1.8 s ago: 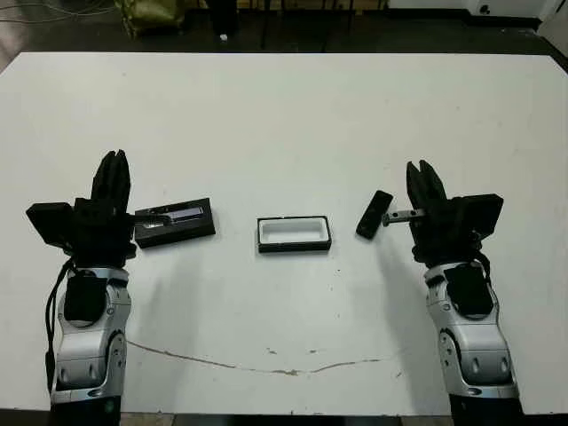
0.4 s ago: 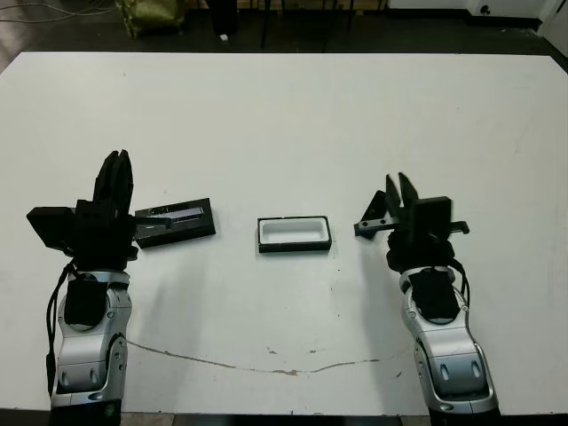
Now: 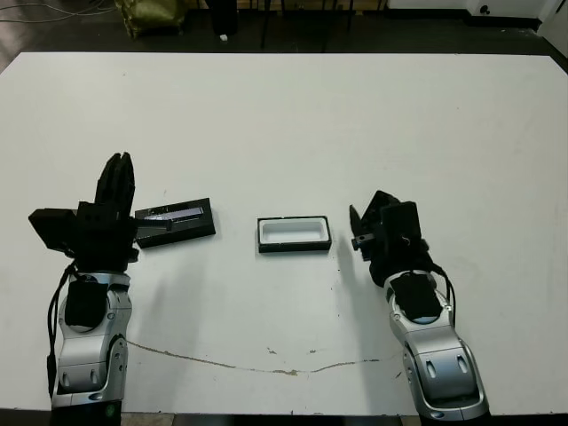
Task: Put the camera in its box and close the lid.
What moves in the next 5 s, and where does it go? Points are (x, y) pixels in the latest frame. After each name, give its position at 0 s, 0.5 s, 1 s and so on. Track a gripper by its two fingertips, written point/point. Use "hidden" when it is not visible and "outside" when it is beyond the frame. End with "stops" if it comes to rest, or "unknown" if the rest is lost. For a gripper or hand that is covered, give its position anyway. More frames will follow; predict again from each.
small black camera: (375, 215) (375, 215) (375, 215) (375, 214) (375, 214) (375, 208) (373, 183) (370, 158) (362, 143) (332, 171) (301, 198)
left gripper: (117, 153)/(126, 152) (118, 157)/(127, 156) (117, 161)/(126, 160) (119, 159)/(128, 158) (120, 158)/(129, 157) (122, 158)/(131, 157) (123, 160)/(132, 159) (124, 162)/(132, 161) (124, 164)/(133, 163) stops
right gripper: (351, 205)/(390, 198) (335, 217)/(399, 214) (340, 214)/(399, 216) (348, 214)/(396, 215) (357, 214)/(392, 214) (364, 210)/(389, 208) (366, 189)/(388, 180) (368, 169)/(387, 151) (364, 158)/(379, 134) (336, 183)/(344, 159) (309, 208)/(309, 184)

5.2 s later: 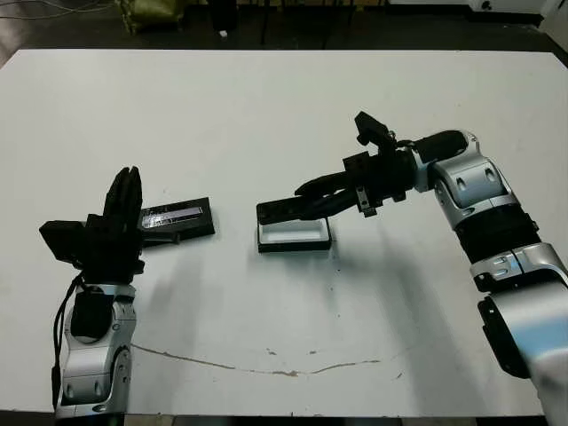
small black camera: (289, 209) (295, 222) (298, 225) stops
right gripper: (298, 218)/(295, 193) (302, 229)/(298, 206) (306, 233)/(303, 209) (303, 235)/(300, 213) (297, 237)/(295, 217) (297, 234)/(294, 203) (297, 224)/(296, 167) (305, 177)/(326, 124) (318, 156)/(337, 130) (313, 177)/(320, 164) (315, 190)/(320, 179)

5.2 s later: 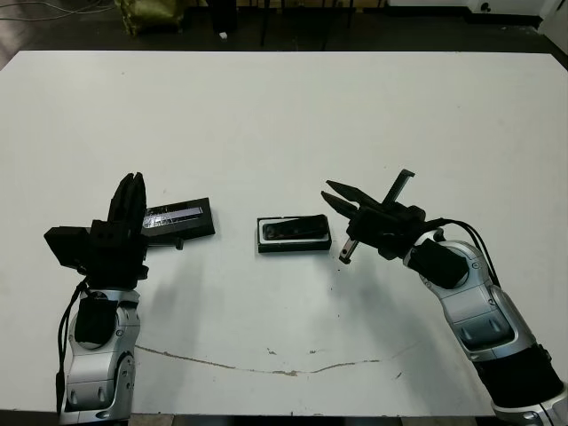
left gripper: (130, 173)/(139, 172) (130, 174)/(139, 173) (130, 174)/(139, 173) (130, 174)/(139, 173) (130, 174)/(139, 173) (130, 174)/(138, 174) (128, 174)/(137, 173) (124, 172)/(134, 171) (106, 156)/(116, 155) (97, 139)/(103, 146) (132, 154)/(128, 180)
right gripper: (320, 192)/(326, 181) (323, 198)/(328, 186) (325, 206)/(330, 195) (328, 216)/(333, 205) (328, 219)/(333, 209) (328, 226)/(331, 215) (335, 211)/(341, 200) (349, 180)/(357, 171) (366, 166)/(376, 158) (381, 174)/(390, 169) (382, 178)/(392, 173)

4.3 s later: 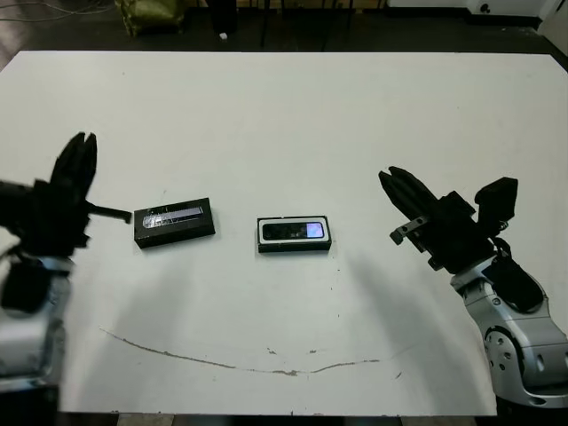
left gripper: (83, 132)/(92, 133) (118, 148)/(118, 166) (153, 164)/(144, 199) (188, 179)/(169, 233) (185, 184)/(173, 239) (183, 188)/(176, 243) (180, 192)/(177, 245) (175, 197)/(174, 249) (168, 200)/(167, 252) (160, 204)/(160, 254) (151, 209)/(153, 252)
right gripper: (380, 172)/(390, 167) (382, 176)/(391, 171) (383, 180)/(393, 175) (385, 184)/(395, 179) (385, 188)/(394, 183) (384, 191)/(394, 186) (382, 193)/(392, 189) (380, 197)/(389, 192) stops

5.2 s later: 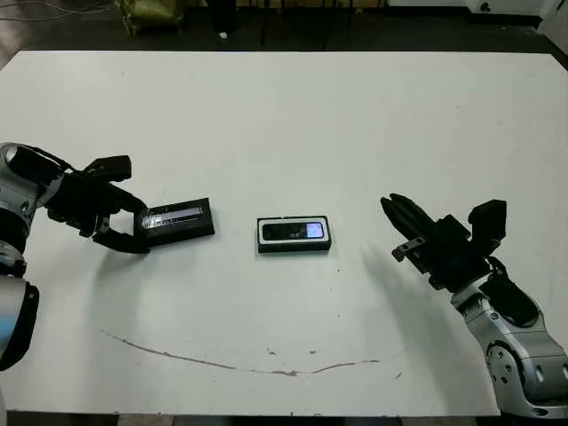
black box lid: (174, 223) (191, 198) (208, 173) (225, 158) (239, 179) (254, 201) (259, 206) (263, 211) (267, 216) (270, 218) (273, 221)
left gripper: (147, 210)/(150, 251) (163, 191)/(171, 231) (178, 171)/(191, 211) (193, 159)/(210, 198) (208, 178)/(223, 215) (224, 196)/(235, 233) (230, 203)/(240, 239) (236, 210)/(245, 245) (242, 216)/(249, 249) (244, 218)/(250, 253) (246, 220)/(252, 255)
right gripper: (381, 198)/(390, 193) (380, 199)/(389, 194) (379, 200)/(388, 195) (379, 200)/(388, 196) (385, 198)/(395, 194) (391, 195)/(401, 192) (394, 195)/(404, 191) (396, 195)/(406, 191) stops

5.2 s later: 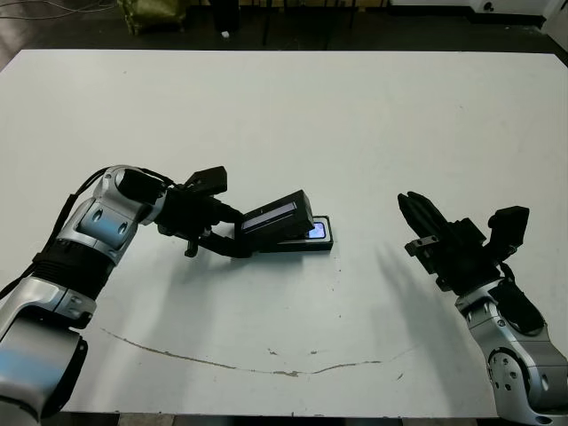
black box lid: (274, 221) (288, 222) (290, 221) (294, 222) (299, 225) (303, 229) (306, 233) (302, 233) (296, 232) stops
left gripper: (247, 219)/(253, 255) (258, 218)/(264, 255) (261, 217)/(268, 254) (263, 217)/(271, 253) (267, 217)/(275, 253) (272, 218)/(278, 254) (275, 218)/(281, 254) (287, 217)/(293, 259) (302, 210)/(308, 263) (297, 200)/(307, 253) (292, 190)/(305, 242)

